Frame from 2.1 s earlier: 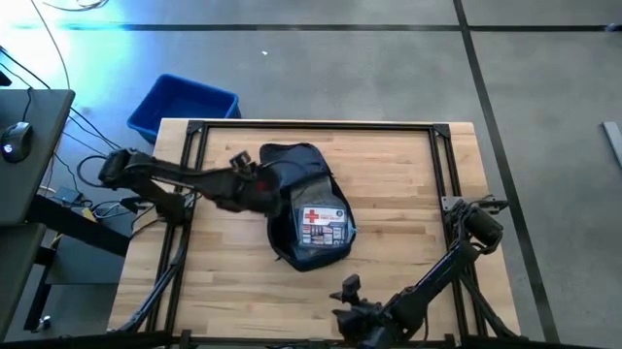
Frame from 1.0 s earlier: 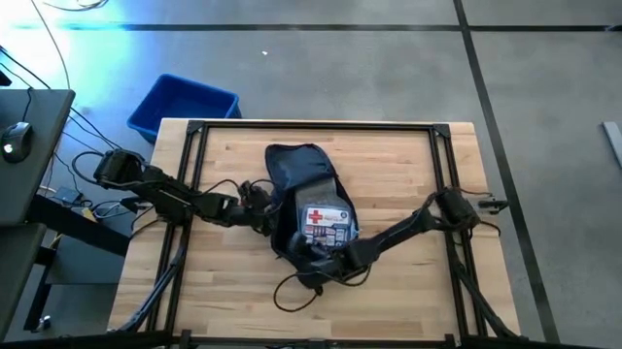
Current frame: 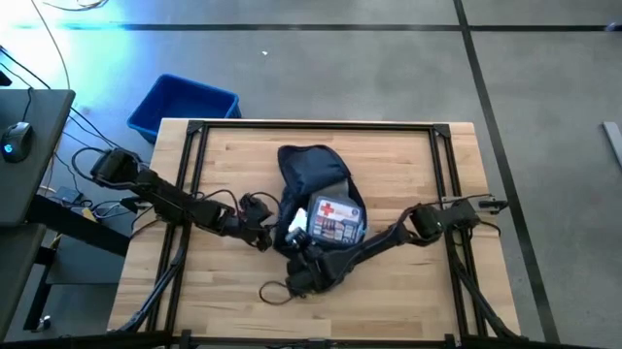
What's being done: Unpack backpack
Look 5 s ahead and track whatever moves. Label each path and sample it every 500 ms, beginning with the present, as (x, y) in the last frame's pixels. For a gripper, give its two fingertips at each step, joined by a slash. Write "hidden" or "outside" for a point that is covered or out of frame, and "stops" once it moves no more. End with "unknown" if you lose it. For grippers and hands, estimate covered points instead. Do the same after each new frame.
dark navy backpack: (320, 206) (326, 217) (326, 220) (324, 221) (322, 222) (322, 222) (322, 222) (321, 221) (321, 219) (318, 217) (312, 213)
blue first aid kit: (336, 222) (339, 241) (337, 245) (335, 246) (333, 247) (332, 247) (332, 247) (332, 247) (327, 244) (314, 242) (309, 236)
black smartphone: (300, 226) (299, 228) (324, 216) (357, 200) (389, 184) (393, 179) stops
clear zip pouch with blue trim: (329, 214) (332, 232) (331, 237) (329, 238) (327, 239) (327, 239) (327, 239) (326, 239) (321, 235) (312, 232) (307, 228)
robot's left gripper: (274, 215)/(278, 224) (258, 206)/(263, 214) (266, 210)/(271, 218) (270, 210)/(275, 219) (271, 210)/(276, 219) (272, 214)/(276, 223) (283, 236)/(285, 244) (313, 281)/(313, 288) (303, 251)/(304, 257) (290, 241)/(292, 247) (284, 244)/(285, 249)
robot's right gripper: (298, 235)/(298, 235) (305, 242)/(305, 241) (344, 224)/(344, 223) (386, 205)/(386, 204) (392, 187)/(394, 185) (387, 194)/(395, 183) (386, 213)/(393, 199) (350, 252)/(351, 237) (344, 235)/(347, 224) (333, 247)/(337, 233) (330, 241)/(336, 228)

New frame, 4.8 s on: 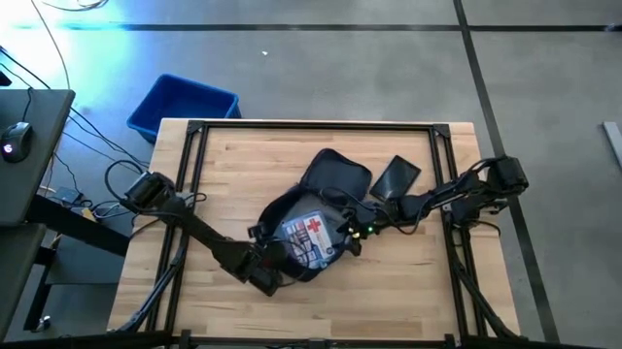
dark navy backpack: (314, 215) (310, 210) (305, 209) (303, 207) (299, 207) (299, 207) (298, 208) (294, 213) stops
blue first aid kit: (308, 239) (310, 232) (305, 228) (303, 224) (343, 155) (382, 152) (382, 159) (377, 166) stops
clear zip pouch with blue trim: (307, 230) (306, 226) (302, 223) (300, 221) (298, 222) (298, 222) (296, 224) (298, 229) stops
robot's left gripper: (279, 245)/(281, 251) (293, 242)/(294, 244) (289, 235)/(290, 236) (276, 237)/(276, 238) (272, 238)/(272, 239) (272, 238)/(272, 239) (270, 241)/(271, 242) (272, 253)/(273, 254) (277, 261)/(277, 262) (265, 258)/(265, 259) (256, 255)/(258, 260)
robot's right gripper: (332, 246)/(336, 232) (323, 242)/(329, 230) (316, 248)/(317, 238) (314, 234)/(315, 229) (346, 170)/(350, 166) (379, 163)/(385, 163) (377, 171)/(387, 172) (381, 172)/(398, 171) (361, 209)/(369, 191) (329, 268)/(327, 244) (309, 266)/(305, 247)

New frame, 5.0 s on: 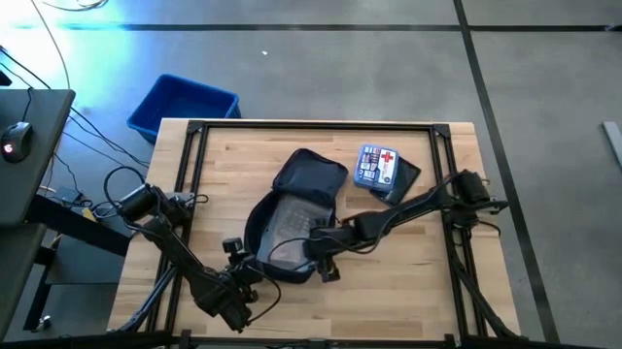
dark navy backpack: (294, 216) (293, 216) (289, 194) (296, 193) (303, 191) (301, 197) (296, 204) (283, 198) (269, 193) (259, 188) (258, 189)
clear zip pouch with blue trim: (295, 233) (292, 234) (285, 205) (293, 205) (301, 206) (294, 207) (284, 208) (295, 206) (306, 203) (318, 209) (330, 244)
black calculator: (300, 224) (297, 225) (294, 201) (301, 201) (308, 201) (303, 203) (294, 207) hidden hidden hidden (347, 240)
robot's left gripper: (256, 255)/(258, 260) (248, 251)/(250, 256) (247, 254)/(249, 259) (272, 265)/(274, 270) (273, 271)/(275, 277) (276, 244)/(279, 250) (273, 244)/(276, 250) (265, 232)/(268, 237) (239, 226)/(243, 230) (239, 229)/(244, 233) (279, 269)/(281, 276)
robot's right gripper: (309, 266)/(305, 247) (300, 264)/(300, 263) (283, 214)/(284, 214) (286, 199)/(286, 199) (303, 220)/(303, 220) (298, 224)/(298, 224) (291, 209)/(291, 209) (285, 196)/(285, 196) (313, 215)/(313, 215) (322, 233)/(322, 233) (305, 287)/(305, 287)

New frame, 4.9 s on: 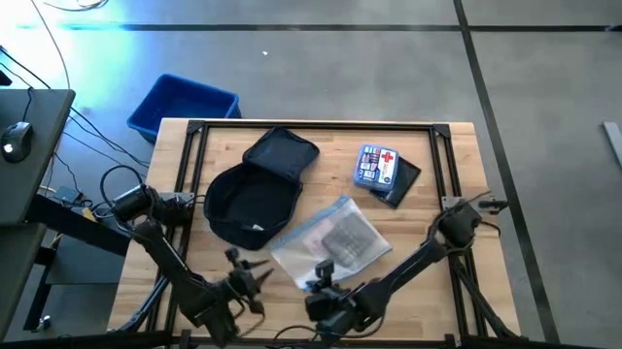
dark navy backpack: (259, 189) (258, 189) (258, 189) (258, 189) (258, 188) (258, 188) (256, 186) (256, 178) stops
clear zip pouch with blue trim: (330, 243) (327, 246) (326, 245) (329, 240) (330, 238) (330, 238) (319, 239) (305, 239) (301, 249) stops
black calculator: (348, 239) (345, 244) (345, 243) (348, 238) (349, 236) (348, 236) (336, 236) (322, 236) (318, 242) stops
robot's left gripper: (271, 260)/(274, 267) (299, 300)/(298, 307) (305, 292)/(304, 295) (304, 281)/(304, 281) (306, 279)/(306, 279) (307, 282)/(307, 282) (292, 287)/(292, 287) (274, 278)/(274, 278) (272, 296)/(272, 301) (295, 288)/(295, 296) (284, 247)/(287, 254)
robot's right gripper: (307, 282)/(307, 282) (303, 299)/(303, 299) (303, 296)/(303, 296) (319, 293)/(320, 281) (314, 294)/(317, 282) (311, 285)/(311, 284) (345, 261)/(345, 261) (380, 242)/(380, 242) (373, 253)/(373, 253) (341, 289)/(341, 283) (322, 307)/(319, 298)

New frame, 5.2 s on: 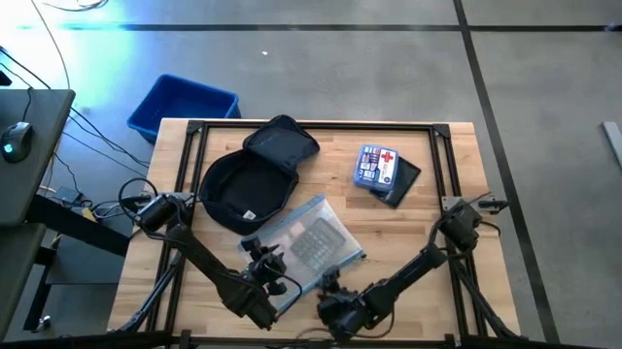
black calculator: (318, 243) (318, 243) (318, 244) (315, 240) (310, 233) (304, 230) (304, 230) (305, 233) (313, 244) (330, 263) (348, 245)
robot's left gripper: (279, 245)/(282, 251) (284, 250)/(286, 256) (286, 251)/(288, 257) (286, 252)/(288, 258) (289, 254)/(291, 261) (279, 246)/(281, 251) (278, 231)/(278, 232) (289, 216)/(289, 216) (294, 232)/(294, 232) (282, 222)/(282, 222) (292, 233)/(292, 233)
robot's right gripper: (316, 292)/(314, 284) (314, 270)/(313, 262) (319, 279)/(314, 267) (323, 276)/(319, 264) (316, 248)/(315, 240) (316, 259)/(316, 259) (326, 261)/(324, 255) (320, 251)/(317, 241) (315, 259)/(312, 250) (325, 282)/(324, 280) (349, 256)/(350, 254)

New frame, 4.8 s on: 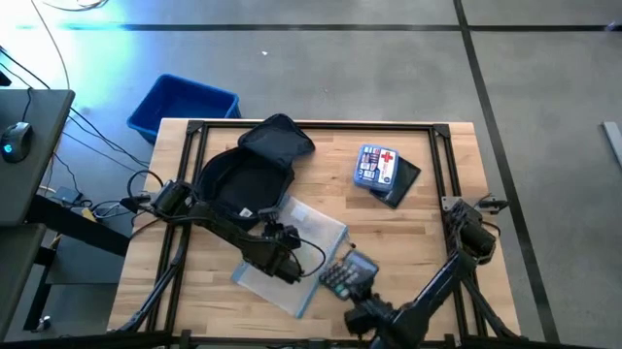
clear zip pouch with blue trim: (290, 256) (290, 256) (290, 256) (290, 256) (292, 256) (297, 258) (303, 260) stops
black calculator: (348, 274) (349, 201) (327, 172) (326, 175) stops
robot's left gripper: (283, 223)/(283, 223) (287, 258)/(287, 258) (283, 268)/(283, 268) (281, 269)/(281, 269) (260, 242)/(260, 242) (272, 240)/(272, 240) stops
robot's right gripper: (345, 284)/(345, 282) (342, 207)/(343, 206) (318, 181)/(320, 176) (325, 230)/(327, 211) (337, 272)/(337, 257) (317, 272)/(317, 262) (354, 256)/(356, 247) (353, 248)/(354, 243) (349, 257)/(350, 253) (352, 263)/(353, 260) (344, 263)/(346, 259)

